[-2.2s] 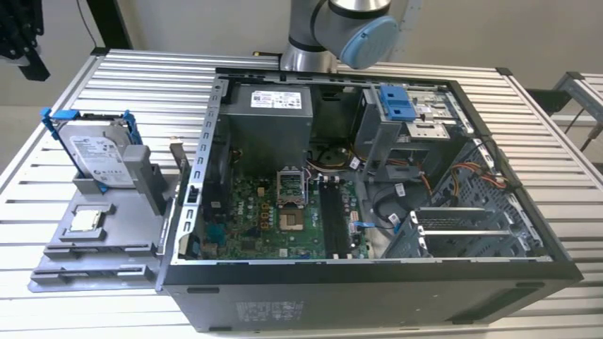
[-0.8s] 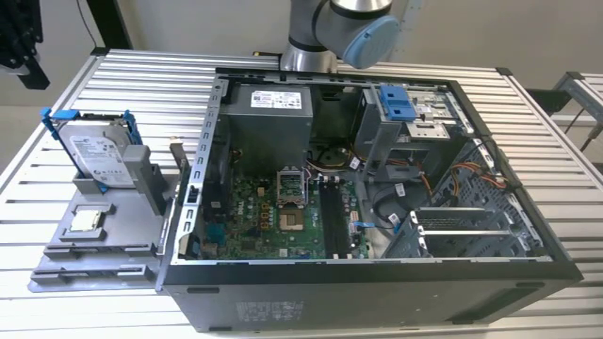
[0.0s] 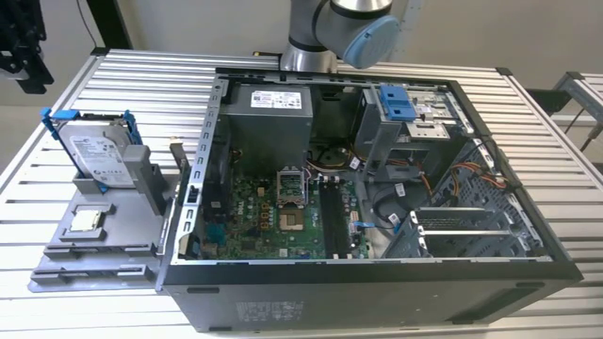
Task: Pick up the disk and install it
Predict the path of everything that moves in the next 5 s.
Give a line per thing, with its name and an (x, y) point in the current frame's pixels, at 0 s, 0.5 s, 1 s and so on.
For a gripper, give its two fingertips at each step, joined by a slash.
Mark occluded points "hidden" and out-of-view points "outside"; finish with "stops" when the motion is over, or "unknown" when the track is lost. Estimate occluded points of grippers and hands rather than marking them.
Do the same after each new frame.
gripper: (41, 93)/(41, 93) (41, 93)/(41, 93) (41, 94)/(41, 94) (45, 97)/(45, 97) (48, 100)/(48, 100) (48, 100)/(48, 100) (56, 71)/(27, 115) (58, 72)/(29, 116) (62, 75)/(35, 117) (65, 80)/(39, 123) (68, 86)/(43, 128)

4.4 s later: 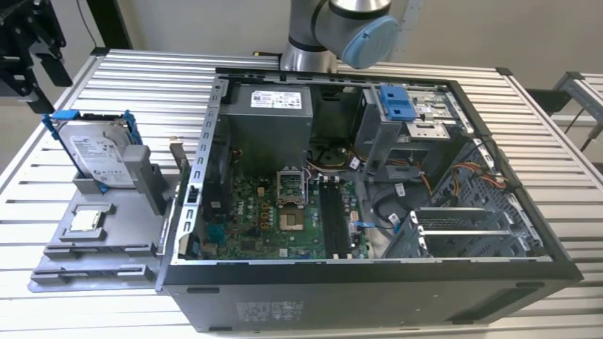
gripper: (64, 79)/(38, 122) (67, 85)/(42, 127) (70, 90)/(46, 133) (72, 96)/(48, 138) (74, 101)/(51, 143) (77, 106)/(55, 148) (79, 111)/(58, 153) (81, 115)/(61, 157) (83, 118)/(63, 161) stops

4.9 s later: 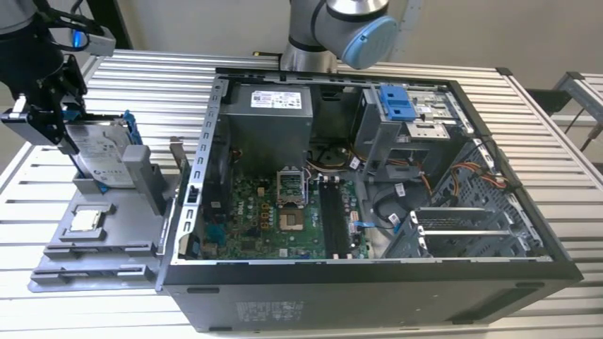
gripper: (84, 120)/(64, 162) (84, 120)/(65, 162) (84, 121)/(65, 163) (84, 121)/(65, 163) (85, 122)/(66, 163) (85, 122)/(66, 164) (85, 122)/(66, 164) (85, 122)/(66, 164) (80, 148)/(80, 148) stops

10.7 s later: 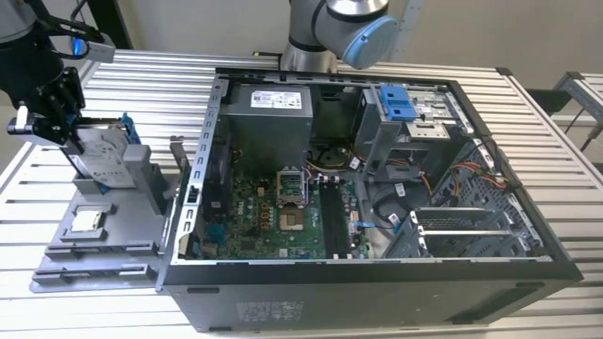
hard disk in blue caddy: (102, 153) (102, 153) (102, 153) (102, 153) (102, 153) (102, 153) (102, 153) (101, 152) (100, 149) (97, 143) (94, 138)
gripper: (79, 152)/(79, 152) (79, 152)/(79, 152) (79, 152)/(79, 152) (78, 152)/(78, 152) (78, 152)/(78, 152) (78, 152)/(78, 152) (78, 152)/(78, 152) (78, 151)/(78, 151) (75, 147)/(75, 147) (71, 141)/(71, 141) (67, 134)/(67, 134)

